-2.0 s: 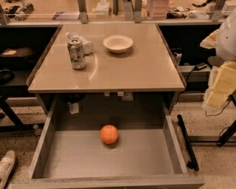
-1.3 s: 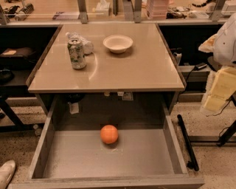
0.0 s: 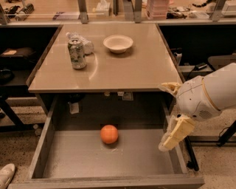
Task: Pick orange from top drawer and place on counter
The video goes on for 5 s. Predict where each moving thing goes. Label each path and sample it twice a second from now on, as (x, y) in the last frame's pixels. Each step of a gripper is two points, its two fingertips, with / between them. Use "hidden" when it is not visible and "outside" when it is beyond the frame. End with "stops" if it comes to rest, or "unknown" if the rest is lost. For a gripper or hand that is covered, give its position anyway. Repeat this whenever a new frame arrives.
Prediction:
orange: (109, 134) (109, 134) (109, 134) (109, 134) (109, 134) (109, 134) (109, 134) (109, 134) (109, 134) (108, 138) (107, 139)
robot gripper: (159, 87)/(162, 148) (152, 94)/(155, 153) (141, 104)/(142, 158) (131, 109)/(130, 158) (125, 109)/(123, 154) (123, 111)/(118, 153) (120, 112)/(115, 152) (114, 114)/(108, 156) (108, 117)/(104, 159) (105, 125)/(102, 150) (103, 128)/(101, 147)

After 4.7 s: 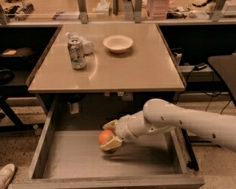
orange: (107, 139) (107, 139) (108, 137) (111, 131) (122, 115) (135, 94) (141, 84) (142, 78) (145, 66) (148, 52) (149, 49)
robot gripper: (103, 127)/(101, 147) (103, 128)/(101, 148) (103, 126)/(101, 146) (105, 119)/(104, 140) (117, 103)/(115, 124) (130, 81)/(127, 101) (135, 70)/(133, 90) (138, 64)/(134, 84) (142, 53)/(136, 71) (148, 40)/(139, 55) (150, 37)/(140, 50)

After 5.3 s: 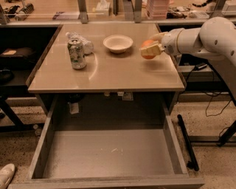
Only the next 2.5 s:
orange: (149, 49) (147, 55) (147, 58) (146, 56) (144, 55) (143, 54)
robot gripper: (149, 38)/(140, 51) (147, 43)/(139, 55) (147, 46)/(138, 57) (151, 44)/(138, 59) (155, 41)/(137, 61) (157, 39)/(136, 62)

